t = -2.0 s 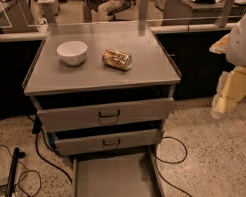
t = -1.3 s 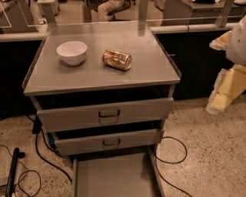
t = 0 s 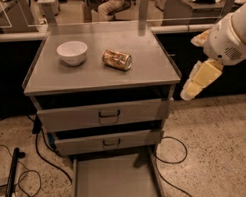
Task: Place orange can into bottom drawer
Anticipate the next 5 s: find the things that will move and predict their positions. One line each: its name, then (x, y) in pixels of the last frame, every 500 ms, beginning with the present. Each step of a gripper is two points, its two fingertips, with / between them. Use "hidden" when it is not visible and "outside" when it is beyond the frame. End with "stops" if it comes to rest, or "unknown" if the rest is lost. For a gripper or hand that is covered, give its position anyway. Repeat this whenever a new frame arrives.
robot gripper with yellow fingers: (184, 97)/(192, 41) (171, 96)/(177, 41) (148, 95)/(152, 42) (141, 92)/(146, 43) (134, 90)/(141, 44) (127, 88)/(134, 44) (118, 84)/(124, 42) (116, 79)/(123, 40) (115, 72)/(125, 40) (114, 73)/(124, 43) (115, 71)/(123, 47)

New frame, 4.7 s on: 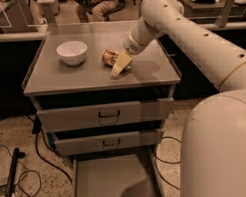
orange can: (117, 60) (117, 60) (116, 60) (117, 58) (117, 56) (118, 53) (125, 53) (133, 58) (140, 69) (143, 76) (140, 85)
robot gripper with yellow fingers: (114, 74)/(124, 44) (115, 70)/(122, 48) (115, 67)/(120, 52) (116, 65)/(120, 50) (117, 63)/(121, 48) (118, 60)/(122, 45) (126, 61)/(128, 44) (135, 67)/(136, 48) (141, 78)/(141, 58) (144, 86)/(144, 65) (140, 95)/(141, 74)

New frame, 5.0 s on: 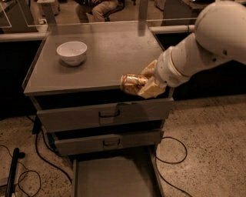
orange can: (140, 85) (133, 108) (131, 125) (132, 138) (133, 143) (132, 152) (131, 159) (131, 162) (134, 162) (133, 164) (132, 167)
robot gripper with yellow fingers: (140, 95)/(141, 74) (134, 118)/(134, 97) (132, 134)/(133, 115) (133, 147)/(134, 129) (133, 151)/(135, 134) (133, 160)/(135, 144) (132, 166)/(135, 152) (132, 169)/(134, 155) (134, 169)/(136, 155) (133, 171)/(135, 158) (131, 174)/(134, 160)

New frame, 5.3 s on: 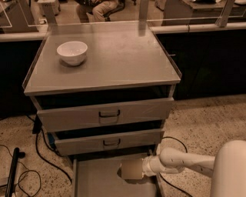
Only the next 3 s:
orange can: (131, 169) (128, 173) (125, 177) (124, 178) (124, 178) (124, 180) (126, 183)
robot gripper with yellow fingers: (131, 176)/(133, 162) (128, 180)/(131, 167) (126, 184)/(130, 172) (125, 184)/(129, 172) (125, 184)/(129, 172) (124, 187)/(130, 171) (123, 194)/(135, 166)

